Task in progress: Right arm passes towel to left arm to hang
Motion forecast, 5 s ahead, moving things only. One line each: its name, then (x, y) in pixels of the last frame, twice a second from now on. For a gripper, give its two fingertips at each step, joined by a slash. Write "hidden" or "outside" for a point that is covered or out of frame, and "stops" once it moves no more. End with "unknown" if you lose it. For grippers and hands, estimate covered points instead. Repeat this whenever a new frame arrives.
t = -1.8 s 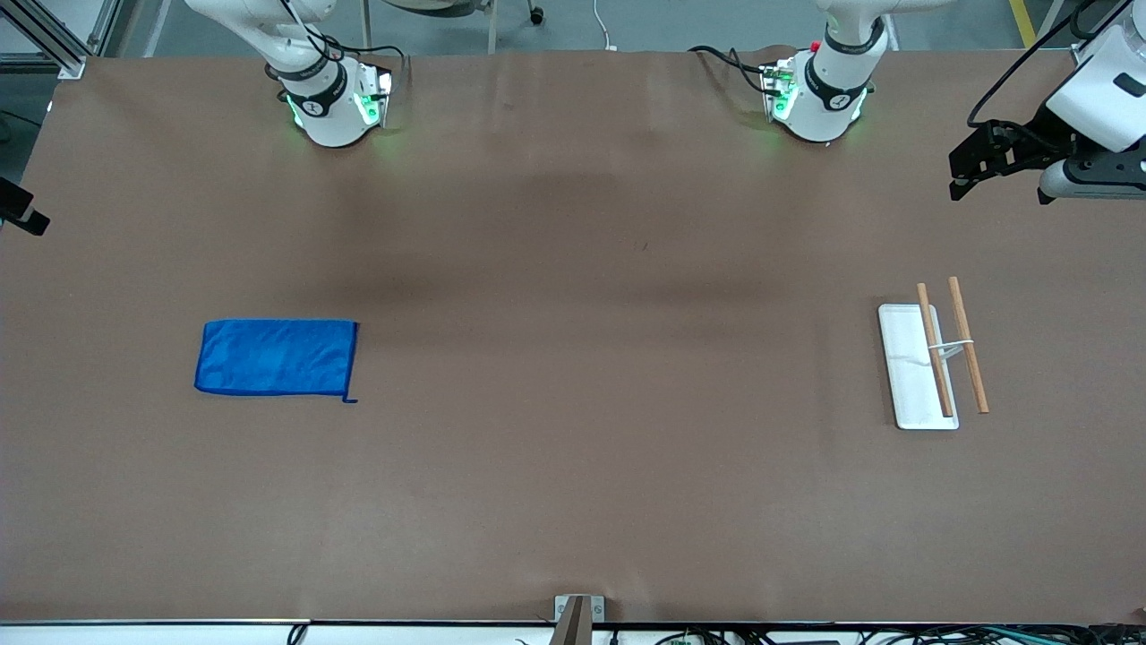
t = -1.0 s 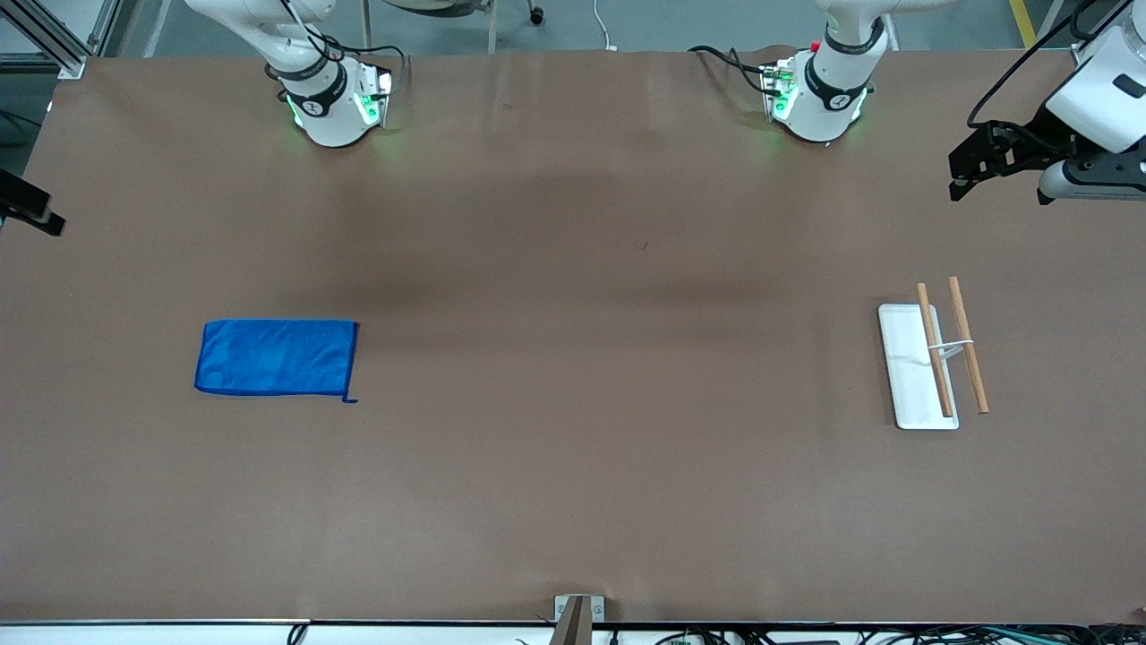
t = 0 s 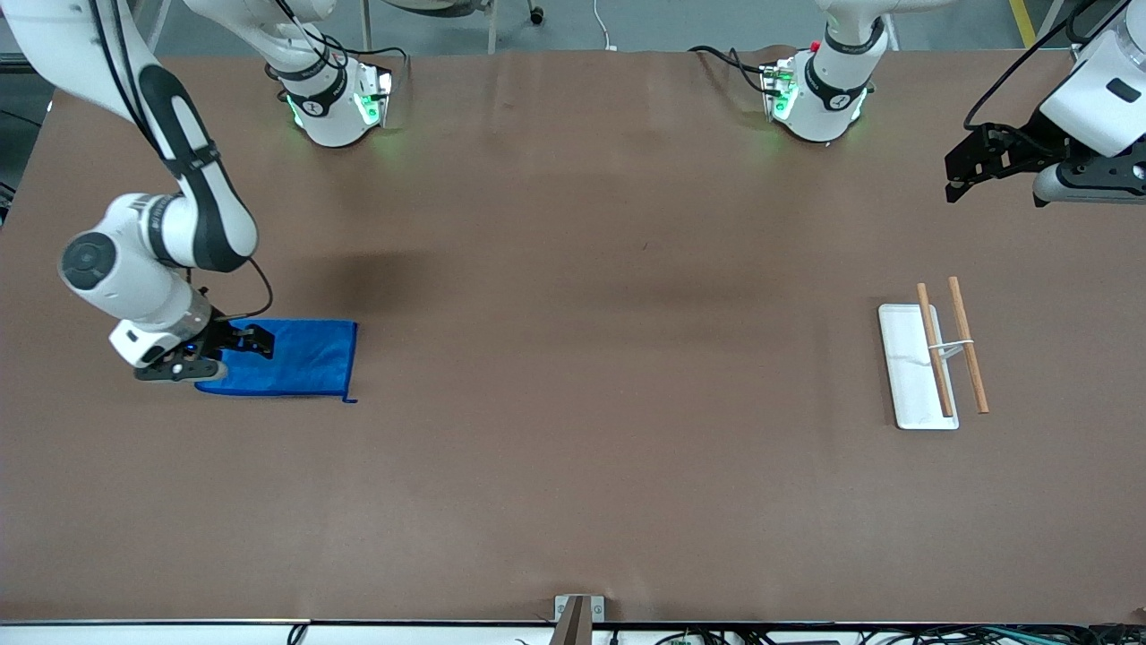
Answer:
blue towel: (278, 358) (278, 358) (273, 356) (269, 354) (339, 339) (477, 313) (570, 262) (621, 232) (639, 230) (644, 237) (647, 244)
robot's left gripper: (951, 197)/(1031, 201) (948, 197)/(1028, 201) (948, 197)/(1028, 202) (946, 197)/(1023, 202) (910, 200)/(977, 213) (790, 264)/(831, 285) (735, 280)/(744, 305) (725, 266)/(709, 289) (701, 267)/(666, 283) (681, 253)/(646, 269) (668, 255)/(650, 264)
robot's right gripper: (218, 356)/(265, 353) (242, 363)/(278, 359) (265, 358)/(271, 357) (228, 346)/(236, 346) (317, 343)/(325, 341) (458, 302)/(463, 300) (568, 239)/(571, 238) (611, 217)/(613, 216) (631, 218)/(634, 217) (633, 226)/(635, 225) (633, 230)/(635, 229)

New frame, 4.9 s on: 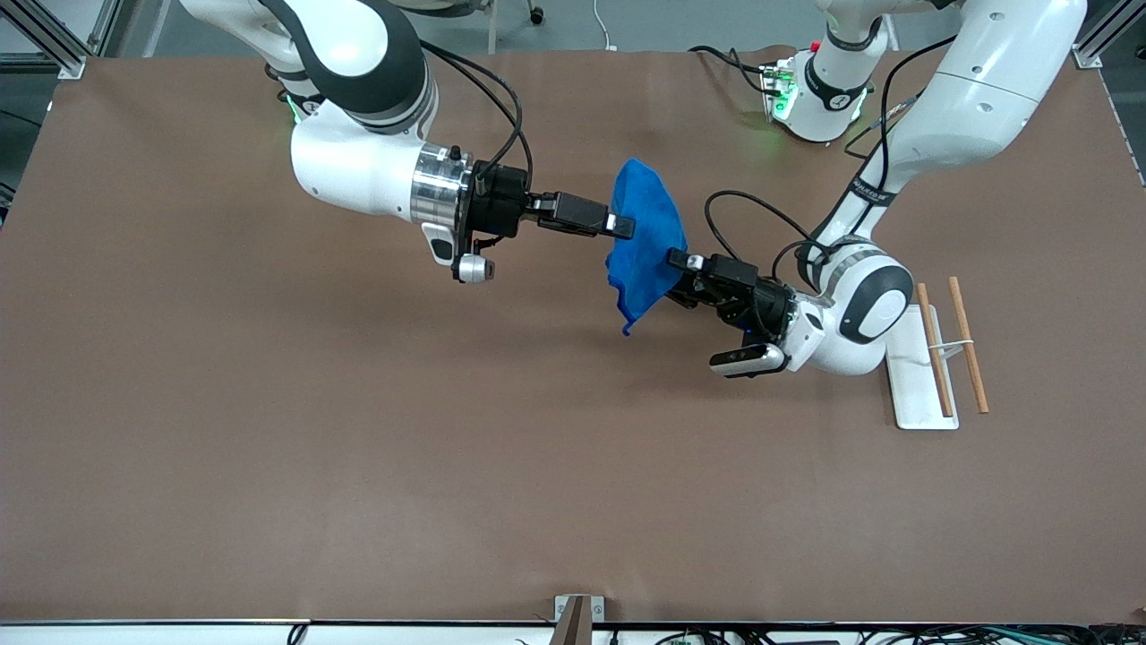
blue towel: (645, 242) (655, 254) (700, 303) (768, 318) (844, 322) (919, 326) (944, 332) (963, 339) (966, 343) (949, 346) (935, 348)
robot's left gripper: (672, 254)/(648, 266) (679, 271)/(674, 273) (740, 282)/(737, 283) (788, 294)/(787, 294) (867, 304)/(868, 304) (949, 307)/(950, 307) (961, 326)/(963, 325) (1009, 332)/(1011, 331) (1046, 326)/(1048, 325) (1039, 332)/(1047, 329) (1042, 336)/(1062, 328)
robot's right gripper: (633, 229)/(635, 228) (633, 230)/(635, 229) (613, 247)/(621, 244) (473, 318)/(496, 311) (319, 319)/(365, 320) (102, 279)/(161, 289) outside/(37, 218) outside/(36, 225) stops

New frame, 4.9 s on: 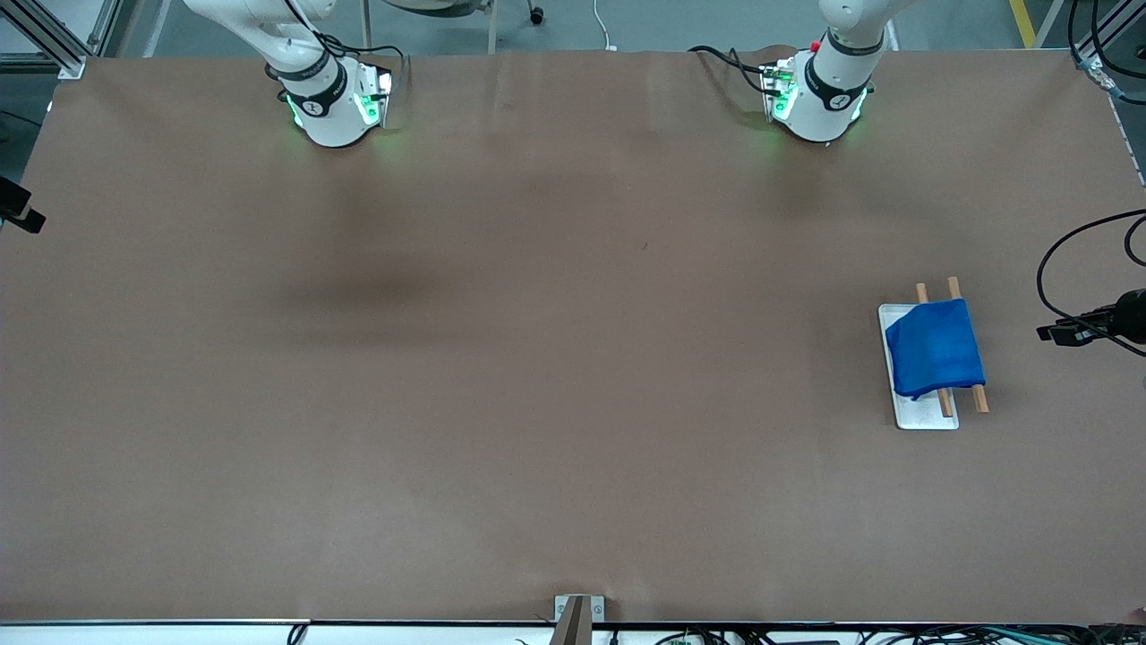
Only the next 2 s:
robot's left gripper: (1041, 334)/(1058, 327) (1057, 340)/(1104, 327) (1085, 333)/outside (1069, 266)/outside (982, 212)/(1061, 212)

